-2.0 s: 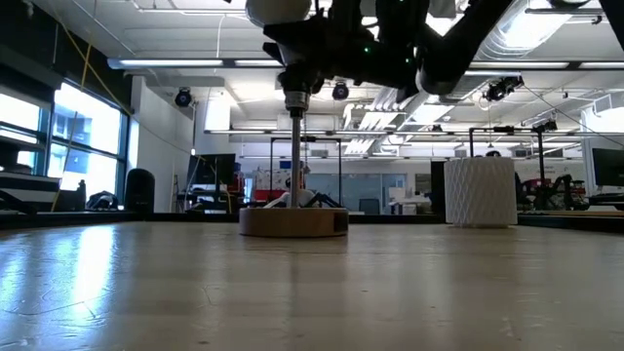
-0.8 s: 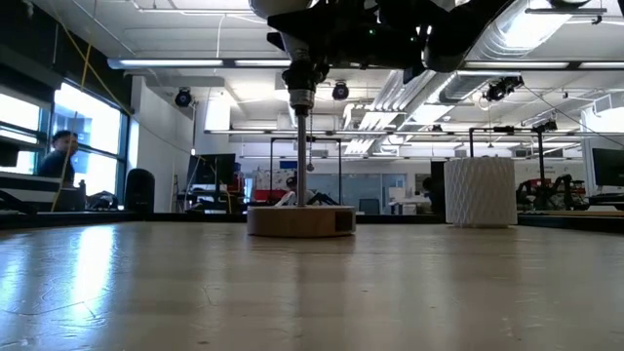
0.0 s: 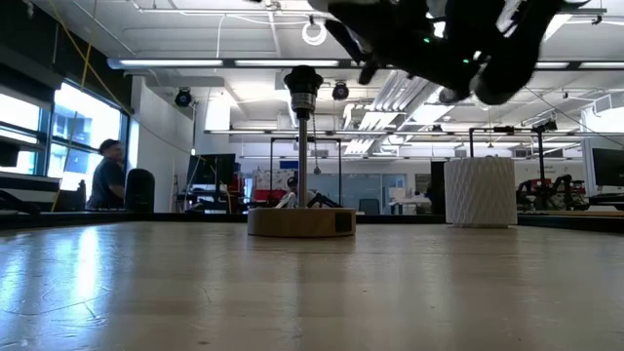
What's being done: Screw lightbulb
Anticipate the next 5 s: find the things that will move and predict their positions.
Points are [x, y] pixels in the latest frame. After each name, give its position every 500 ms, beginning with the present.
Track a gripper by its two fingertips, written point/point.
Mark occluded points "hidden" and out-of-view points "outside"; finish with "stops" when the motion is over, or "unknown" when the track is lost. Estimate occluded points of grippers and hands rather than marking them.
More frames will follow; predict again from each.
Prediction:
white light bulb: [336, 2] [408, 176] [419, 202] [423, 203] [417, 203] [405, 203] [390, 203] [366, 145] [340, 50] [303, 16] [291, 24]
lamp stand with wooden base: [302, 166] [302, 166] [302, 166] [302, 166] [302, 166] [302, 166] [293, 166] [287, 166] stops
robot's left gripper: [260, 2]/[260, 2] [247, 43]/[247, 43] [249, 40]/[249, 40] [249, 42]/[249, 42] [244, 50]/[244, 50] [243, 48]/[243, 48] [244, 48]/[244, 48] [243, 48]/[243, 48] [242, 50]/[242, 50] outside outside
robot's right gripper: [331, 12]/[328, 24] [414, 205]/[412, 209] [426, 235]/[425, 237] [437, 237]/[430, 236] [429, 199]/[418, 200] [417, 219]/[406, 217] [400, 222]/[394, 220] [386, 201]/[381, 201] [339, 74]/[339, 83] [286, 13]/[283, 25] [294, 35]/[291, 47]

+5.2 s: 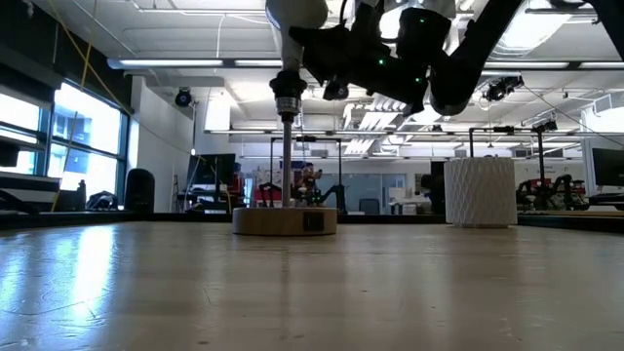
robot's left gripper: outside outside outside [286, 10]/[286, 10] [286, 6]/[286, 6] [287, 5]/[287, 5] outside outside [287, 3]/[287, 3] stops
robot's right gripper: [291, 36]/[289, 48] [285, 48]/[285, 58] [285, 51]/[284, 61] [284, 56]/[284, 70] [293, 39]/[292, 53] [318, 54]/[321, 65] [319, 51]/[321, 63] [319, 51]/[321, 63] [319, 58]/[324, 68] [326, 21]/[330, 33] outside/[302, 2]

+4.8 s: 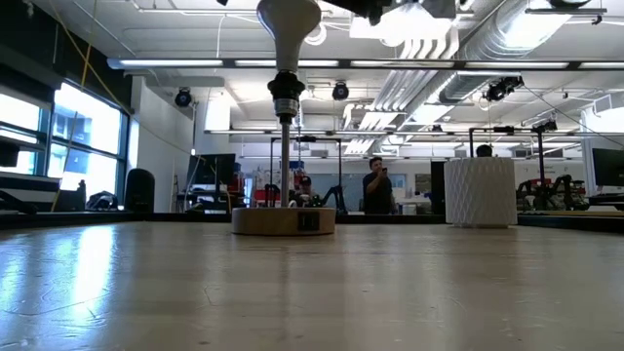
robot's left gripper: [287, 1]/[287, 1] [284, 2]/[284, 2] outside [217, 17]/[217, 17] [243, 81]/[247, 78] [268, 69]/[278, 61] [279, 66]/[289, 57] [288, 54]/[294, 47] [288, 48]/[294, 39] [289, 57]/[295, 49] [288, 59]/[294, 51]
robot's right gripper: outside [286, 11]/[290, 25] [286, 14]/[290, 29] [286, 15]/[290, 29] [285, 14]/[289, 28] [285, 14]/[289, 28] [285, 14]/[289, 28] [285, 14]/[289, 28] [283, 10]/[288, 24] [285, 15]/[289, 29] [289, 15]/[294, 28]

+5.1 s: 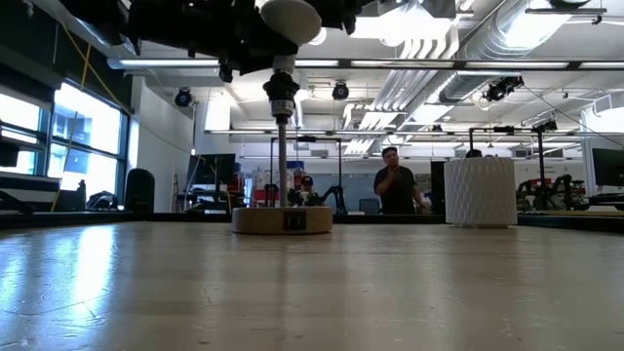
white light bulb: [289, 33] [287, 33] [283, 32] [283, 32] [282, 33] [282, 33] [282, 34] [282, 34] [281, 34] [278, 34] [272, 34]
robot's left gripper: [288, 59]/[294, 51] [287, 58]/[293, 50] [284, 57]/[290, 50] [284, 55]/[291, 49] [283, 49]/[290, 42] [283, 51]/[290, 44] [284, 56]/[290, 49] [283, 62]/[291, 55] [285, 62]/[293, 53] [277, 67]/[286, 56] [271, 60]/[278, 50]
robot's right gripper: [294, 10]/[299, 23] [337, 3]/[340, 13] [360, 75]/[363, 83] [357, 70]/[359, 79] [344, 62]/[341, 72] [300, 45]/[301, 57] [297, 34]/[297, 49] [278, 35]/[280, 52] [276, 38]/[277, 53] [277, 41]/[277, 56] [277, 48]/[278, 61]

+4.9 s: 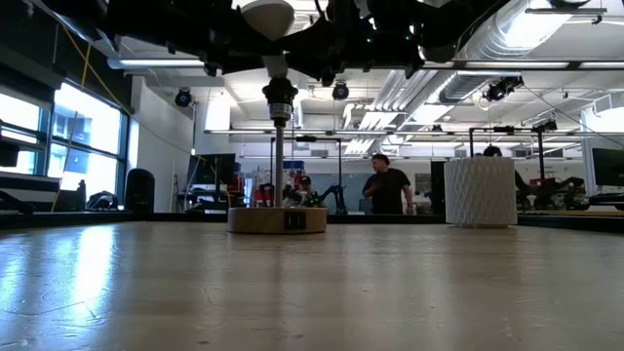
white light bulb: [270, 34] [282, 35] [285, 37] [284, 39] stops
robot's left gripper: [270, 61]/[278, 50] [275, 51]/[280, 42] [277, 58]/[281, 50] [267, 74]/[272, 68] [253, 81]/[259, 78] [246, 9]/[251, 4] outside [274, 32]/[274, 32] [267, 38]/[267, 38] [270, 33]/[270, 33] [271, 27]/[271, 27]
robot's right gripper: [277, 46]/[278, 60] [280, 54]/[280, 66] [279, 50]/[279, 59] [278, 54]/[278, 61] [279, 64]/[280, 72] [278, 69]/[279, 77] [277, 70]/[278, 77] [276, 71]/[277, 80] [275, 68]/[276, 77] [277, 71]/[278, 82] [279, 66]/[280, 76]

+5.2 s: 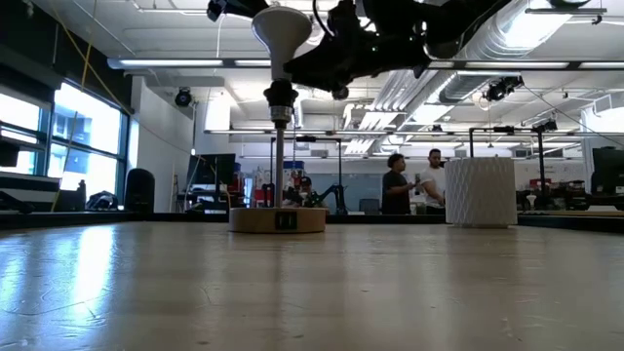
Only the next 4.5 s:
robot's left gripper: [271, 26]/[271, 26] [272, 25]/[272, 25] [272, 25]/[272, 25] [269, 23]/[269, 23] [272, 17]/[273, 17] [260, 8]/[260, 8] [233, 54]/[233, 54] outside [253, 22]/[253, 22] [243, 26]/[243, 26]
robot's right gripper: [286, 68]/[287, 77] [295, 69]/[297, 78] [298, 68]/[299, 77] [297, 62]/[298, 72] [291, 70]/[295, 80] [304, 77]/[308, 85] [342, 88]/[346, 98] [322, 26]/[322, 27] [306, 31]/[306, 32] [317, 26]/[317, 27]

